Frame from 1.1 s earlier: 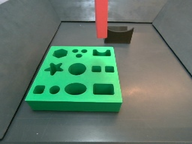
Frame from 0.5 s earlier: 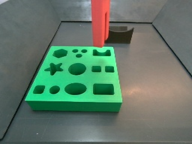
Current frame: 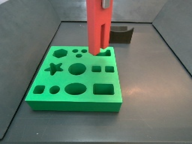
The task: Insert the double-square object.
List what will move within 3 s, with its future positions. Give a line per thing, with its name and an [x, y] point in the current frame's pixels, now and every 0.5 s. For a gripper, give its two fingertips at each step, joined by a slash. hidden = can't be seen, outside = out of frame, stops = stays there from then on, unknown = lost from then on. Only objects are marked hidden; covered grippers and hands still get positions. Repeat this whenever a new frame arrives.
red double-square peg: [100, 22] [100, 27] [101, 32] [109, 40] [109, 43] [108, 47] [107, 49]
robot gripper: [106, 8]/[95, 6] [104, 16]/[97, 12] [102, 24]/[101, 20] [110, 32]/[109, 28] [109, 36]/[109, 31] [109, 40]/[108, 35] [108, 43]/[108, 38]

